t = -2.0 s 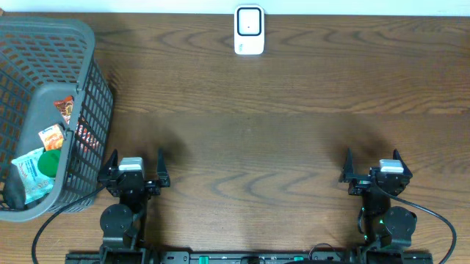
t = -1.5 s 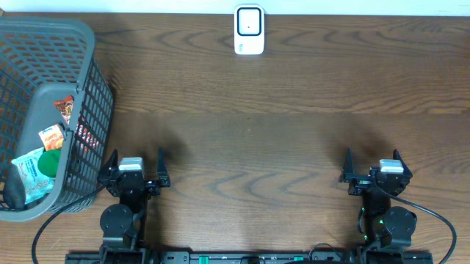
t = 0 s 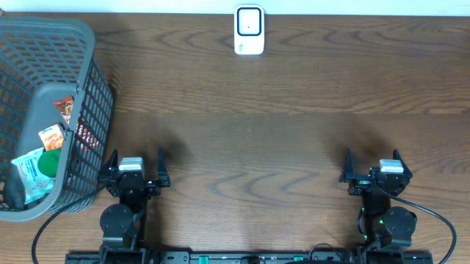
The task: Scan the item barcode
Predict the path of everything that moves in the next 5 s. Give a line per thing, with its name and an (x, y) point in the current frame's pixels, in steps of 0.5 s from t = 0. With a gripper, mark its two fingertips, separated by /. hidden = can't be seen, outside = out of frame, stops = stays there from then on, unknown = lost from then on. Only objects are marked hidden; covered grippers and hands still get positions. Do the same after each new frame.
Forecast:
robot's left gripper: (117, 151)/(158, 150) (117, 151)/(158, 150) (117, 151)/(158, 150) (117, 151)/(158, 150) (128, 151)/(168, 154) (128, 129)/(171, 136) (30, 105)/(85, 90) outside/(25, 110) (26, 162)/(59, 137) (42, 175)/(74, 153) (54, 181)/(81, 162)

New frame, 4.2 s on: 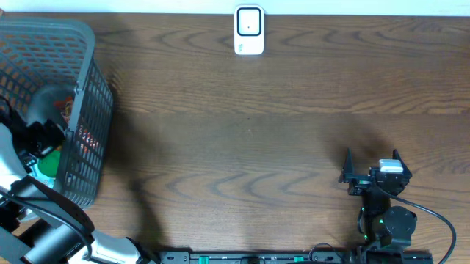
green-lidded jar: (51, 163) (51, 163) hidden hidden hidden hidden (220, 127) (224, 128) stops
robot's left gripper: (31, 169)/(65, 145) (47, 179)/(79, 157) (57, 178)/(78, 164) (21, 154)/(44, 137) (38, 122)/(63, 102) (180, 107)/(206, 103) (210, 134)/(231, 127) (213, 141)/(242, 127) (194, 78)/(236, 72) outside/(30, 77) (26, 135)/(60, 114)

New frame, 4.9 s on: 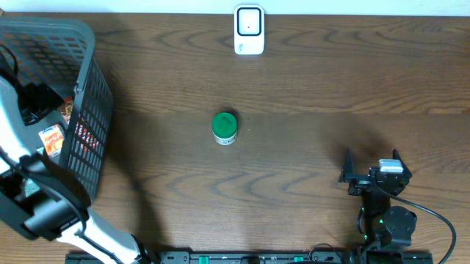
small orange packet: (52, 140) (52, 140) (54, 143) (52, 144) (31, 105) (168, 110) (273, 127) (272, 131) stops
red candy bar: (76, 125) (76, 125) (73, 133) (73, 136) (73, 136) (73, 136) (73, 136) (73, 136) (73, 136) (73, 136) (67, 122)
robot's left gripper: (20, 135)/(54, 110) (41, 141)/(73, 123) (46, 144)/(68, 130) (50, 148)/(64, 140) outside/(12, 90) (226, 70)/(244, 75) (267, 121)/(282, 125) (208, 46)/(251, 53) (12, 90)/(49, 57) (52, 131)/(75, 101) (67, 148)/(88, 121)

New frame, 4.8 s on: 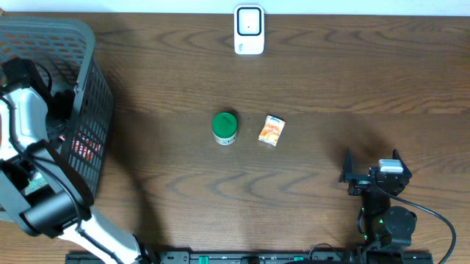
red candy bar: (73, 136) (58, 101) (44, 66) (155, 75) (279, 120) (304, 129) stops
robot's left gripper: (63, 140)/(84, 112) (72, 143)/(79, 135) (1, 85)/(3, 83) (251, 66)/(252, 66) (303, 121)/(307, 122) (242, 63)/(282, 76) outside/(26, 96) (5, 175)/(40, 150) (18, 183)/(55, 166) (32, 189)/(53, 179) (45, 178)/(47, 177)

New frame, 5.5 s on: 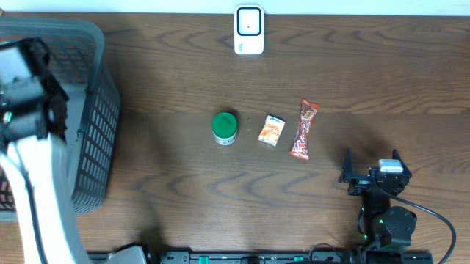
light teal wipes pack: hidden (131, 45) (276, 109) (304, 119) (301, 115) (301, 117) (305, 126) (309, 136) (318, 146) (327, 156) (329, 158)
robot's left gripper: (21, 95)/(23, 94) (148, 65)/(151, 65) (290, 127)/(291, 128) (302, 137)/(303, 138) (305, 149)/(306, 149) (294, 124)/(294, 124) (303, 135)/(304, 135) (306, 147)/(307, 147) (297, 151)/(306, 150) (284, 131)/(307, 134) (190, 32)/(240, 47)

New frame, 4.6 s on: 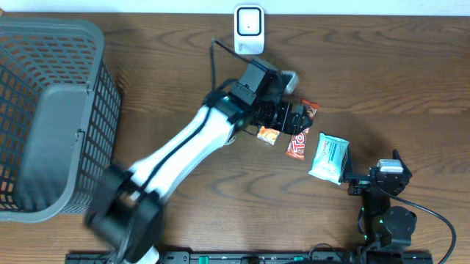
light teal wipes pack: (329, 158) (329, 158) (328, 158) (328, 158) (326, 158) (321, 171) (320, 179) (318, 177) (307, 168) (293, 155) (291, 147)
robot's left gripper: (284, 112)/(312, 121) (144, 25)/(201, 35) (6, 67)/(81, 58) outside/(56, 133) outside/(71, 123) outside/(71, 123) (0, 126)/(79, 117) (1, 125)/(80, 117) (1, 125)/(80, 117) (5, 124)/(83, 116) (16, 117)/(91, 111)
robot's right gripper: (349, 149)/(391, 150) (343, 150)/(383, 149) (348, 149)/(386, 160) (319, 143)/(343, 156) (328, 150)/(356, 160) (331, 160)/(331, 160) (325, 154)/(340, 168) (317, 178)/(344, 199) (313, 171)/(314, 172) (290, 155)/(290, 157) (290, 141)/(289, 143)

